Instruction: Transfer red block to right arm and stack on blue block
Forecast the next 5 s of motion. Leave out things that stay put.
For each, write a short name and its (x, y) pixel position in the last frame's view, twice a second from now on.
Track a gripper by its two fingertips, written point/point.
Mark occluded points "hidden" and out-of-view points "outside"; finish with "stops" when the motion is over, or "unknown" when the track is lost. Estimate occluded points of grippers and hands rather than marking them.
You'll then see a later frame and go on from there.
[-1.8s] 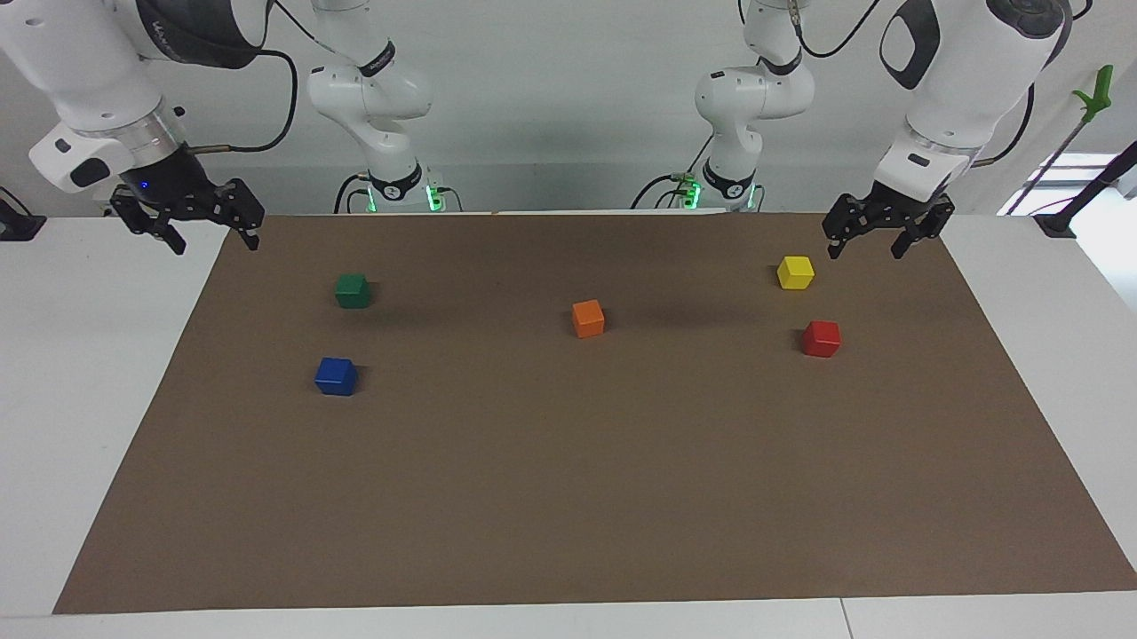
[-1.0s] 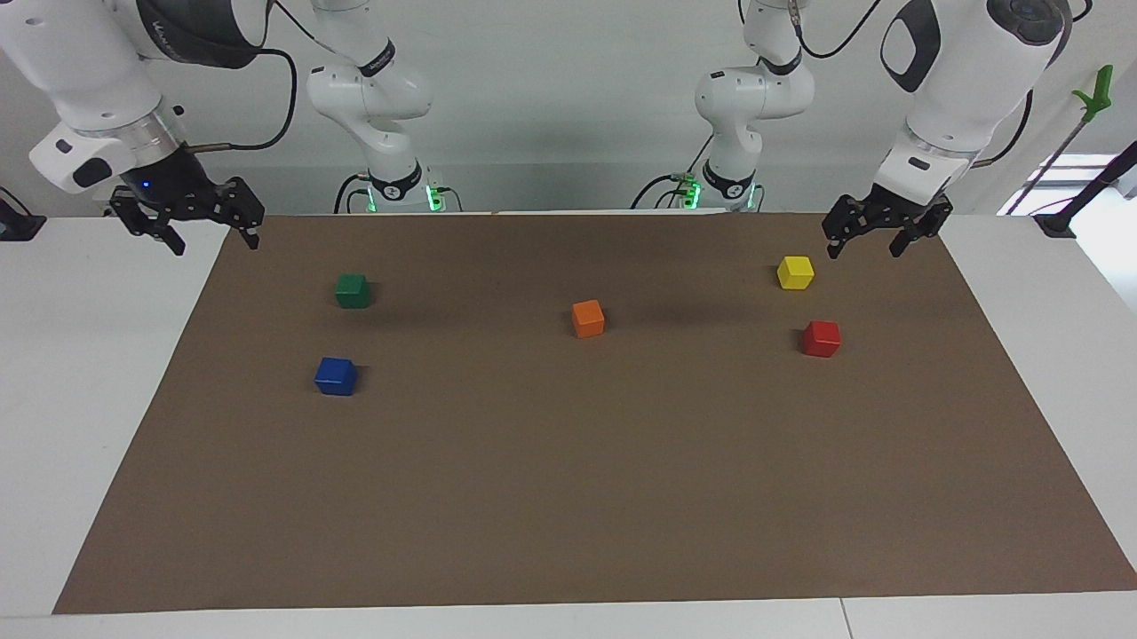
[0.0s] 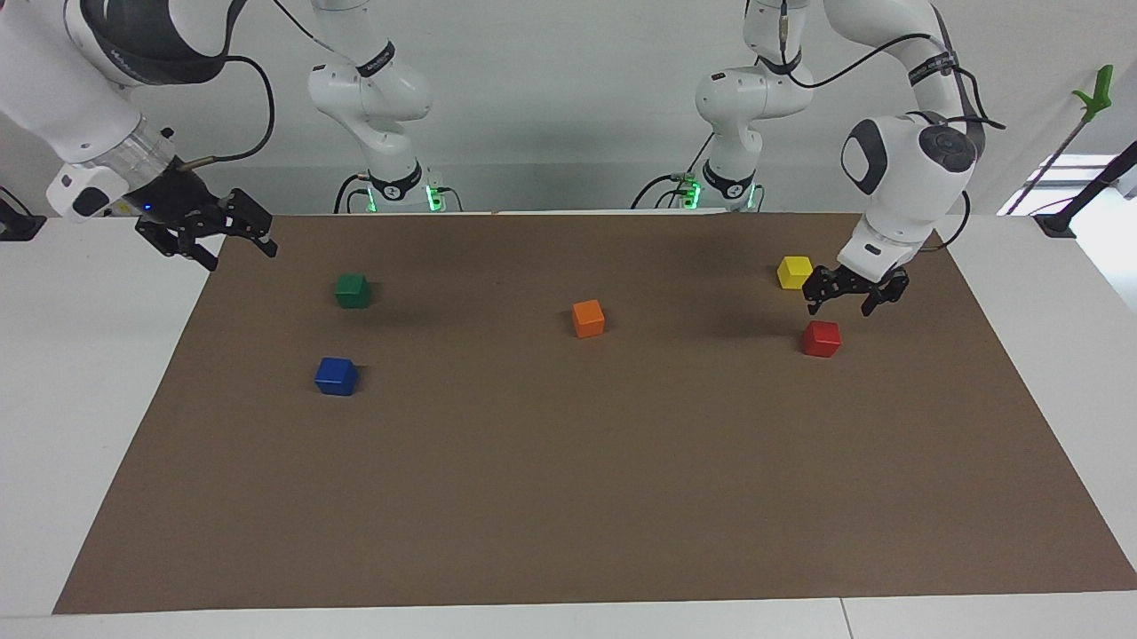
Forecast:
red block: (821, 339) (821, 339) (821, 339) (824, 338) (831, 323) (825, 297) (763, 255) (708, 216) (668, 195) (653, 202) (640, 208)
robot's left gripper: (814, 312)/(863, 313) (802, 327)/(848, 327) (803, 334)/(849, 334) (810, 338)/(836, 338) (851, 321)/(877, 315) (814, 302)/(827, 284) (762, 262)/(766, 239) (708, 225)/(710, 197) (671, 206)/(672, 176) (657, 215)/(652, 185) (644, 221)/(640, 191)
robot's right gripper: (216, 265)/(272, 252) (271, 279)/(309, 254) (327, 283)/(347, 248) (371, 282)/(378, 242) (428, 270)/(419, 226) (480, 256)/(457, 214) (527, 246)/(491, 212) (568, 250)/(535, 213) (600, 242)/(567, 203) (623, 235)/(584, 198) (641, 225)/(599, 185)

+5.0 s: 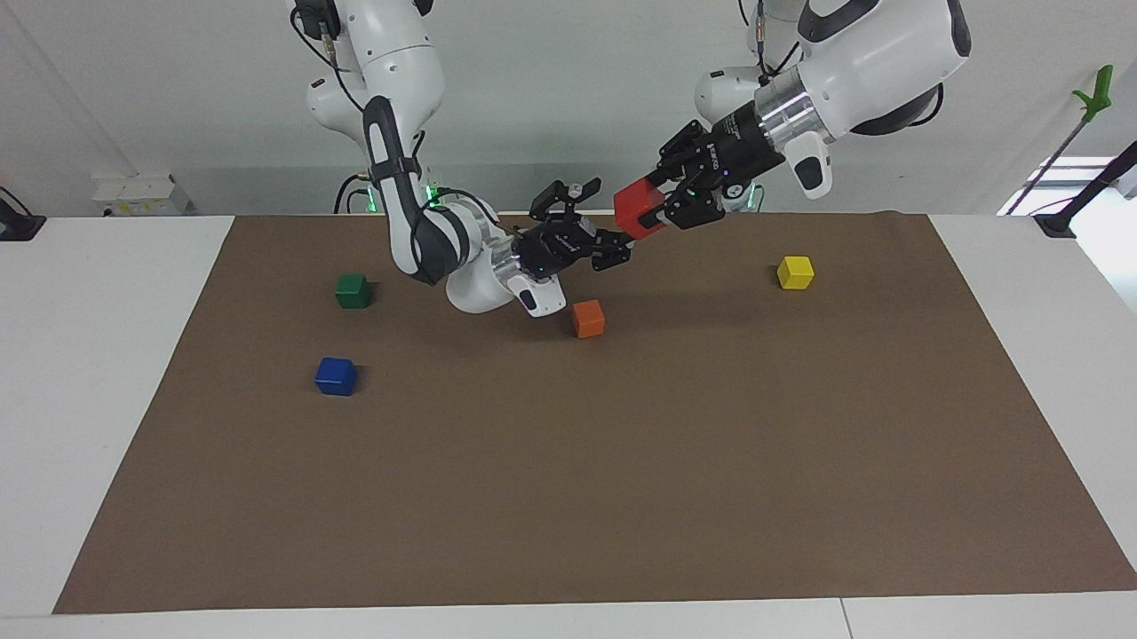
red block: (640, 208) (632, 208) (631, 208) (629, 206) (619, 212) (593, 229) (557, 237) (519, 228) (480, 212) (451, 208) (404, 226)
robot's left gripper: (643, 221)/(639, 191) (636, 221)/(633, 192) (636, 219)/(633, 190) (637, 221)/(634, 187) (644, 226)/(638, 175) (647, 228)/(640, 178) (682, 239)/(680, 196) (762, 261)/(783, 227) (801, 257)/(845, 236) (822, 248)/(878, 236) (828, 245)/(886, 237)
robot's right gripper: (642, 225)/(600, 185) (646, 226)/(605, 187) (646, 219)/(621, 194) (646, 218)/(620, 194) (639, 222)/(613, 197) (608, 243)/(583, 218) (572, 259)/(552, 232) (535, 247)/(519, 219) (484, 232)/(477, 203) (452, 225)/(459, 200) (403, 239)/(424, 222)

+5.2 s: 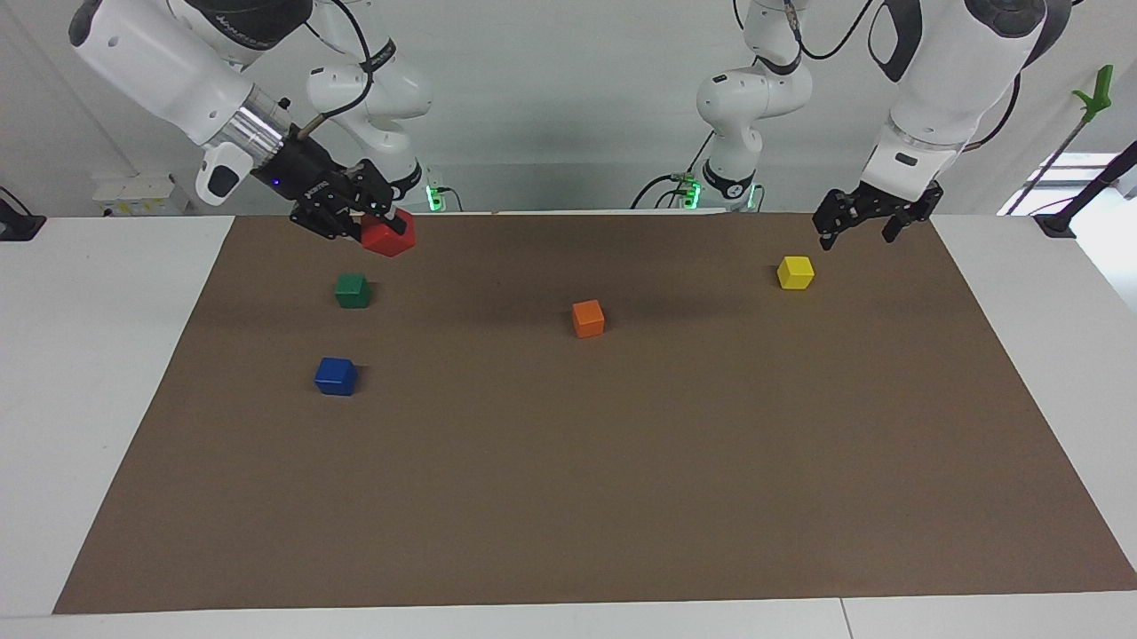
red block: (387, 233) (332, 250) (328, 275) (332, 304) (323, 333) (324, 356) stops
robot's right gripper: (378, 244)/(404, 230) (315, 257)/(350, 254) (308, 281)/(343, 281) (318, 311)/(351, 311) (307, 340)/(338, 341) (309, 362)/(339, 362) (312, 369)/(342, 369) (313, 371)/(343, 371) (301, 365)/(352, 367) (275, 337)/(332, 338) (244, 277)/(307, 275)

